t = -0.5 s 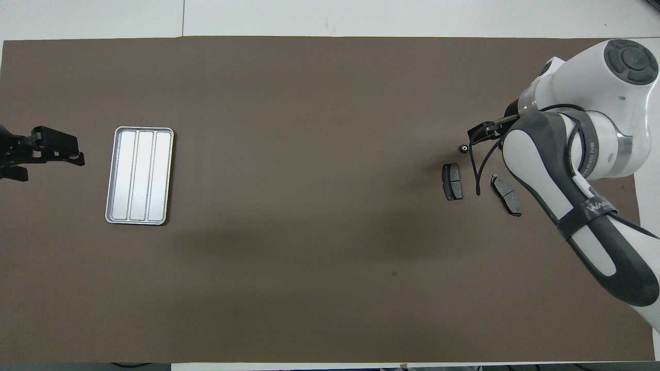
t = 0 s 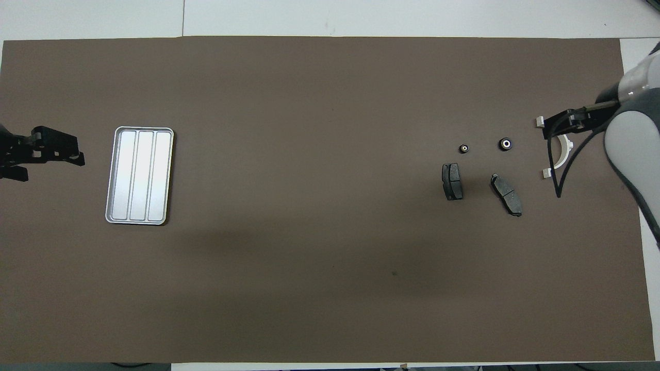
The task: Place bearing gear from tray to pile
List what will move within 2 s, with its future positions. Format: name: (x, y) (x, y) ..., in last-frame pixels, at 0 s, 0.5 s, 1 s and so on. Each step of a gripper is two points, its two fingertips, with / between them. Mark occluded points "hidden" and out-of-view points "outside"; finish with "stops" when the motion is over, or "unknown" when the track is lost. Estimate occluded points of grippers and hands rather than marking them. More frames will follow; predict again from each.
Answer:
robot's right gripper: (597, 129)/(551, 134) (645, 149)/(589, 154) (630, 152)/(573, 157) (616, 153)/(557, 160) (647, 156)/(588, 159)

